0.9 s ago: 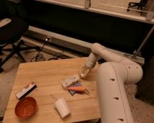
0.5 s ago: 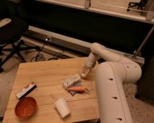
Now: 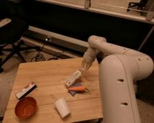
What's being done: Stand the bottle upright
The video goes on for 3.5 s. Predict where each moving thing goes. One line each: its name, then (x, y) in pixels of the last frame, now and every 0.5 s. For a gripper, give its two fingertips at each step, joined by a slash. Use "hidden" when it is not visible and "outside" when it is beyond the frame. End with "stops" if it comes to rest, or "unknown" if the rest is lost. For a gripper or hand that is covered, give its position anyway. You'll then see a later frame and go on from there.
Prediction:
clear plastic bottle with white label: (74, 78) (74, 78) (75, 77) (75, 77) (72, 79) (69, 82) stops
robot gripper: (82, 69)/(85, 70) (80, 69)/(83, 70) (78, 69)/(81, 70) (76, 69)/(79, 71) (72, 71)/(76, 72) (67, 74)/(71, 74) (66, 75)/(72, 76) (65, 76)/(73, 77)

